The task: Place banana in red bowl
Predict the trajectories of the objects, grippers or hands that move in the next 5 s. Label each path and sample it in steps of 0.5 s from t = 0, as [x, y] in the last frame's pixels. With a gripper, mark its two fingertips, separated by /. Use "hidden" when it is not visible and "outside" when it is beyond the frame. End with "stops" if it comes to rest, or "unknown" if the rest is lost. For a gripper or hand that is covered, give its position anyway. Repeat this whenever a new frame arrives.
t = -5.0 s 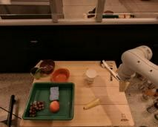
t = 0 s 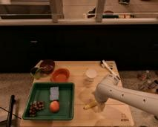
yellow banana: [92, 104] [92, 104] [91, 104] [91, 103] [90, 103] [90, 103] [89, 103] [89, 102] [88, 102] stops
robot's right gripper: [100, 111]/[93, 94] [98, 113]/[92, 96] [98, 113]/[91, 96] [97, 112]/[91, 96] [96, 110]/[91, 97] [96, 108]/[92, 98] [94, 103]/[94, 101] [95, 99]/[94, 94] [93, 101]/[89, 89] [89, 99]/[86, 88] [88, 100]/[83, 86]

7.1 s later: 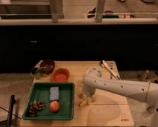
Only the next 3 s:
yellow banana: [87, 102] [87, 99] [86, 95] [86, 92] [86, 89] [85, 85] [85, 83]
robot's right gripper: [89, 102]/[83, 92] [87, 99]/[86, 96] [88, 96]/[88, 95] [90, 92]/[89, 91] [90, 87]/[89, 86] [89, 83]/[88, 83] [86, 81]/[85, 80]

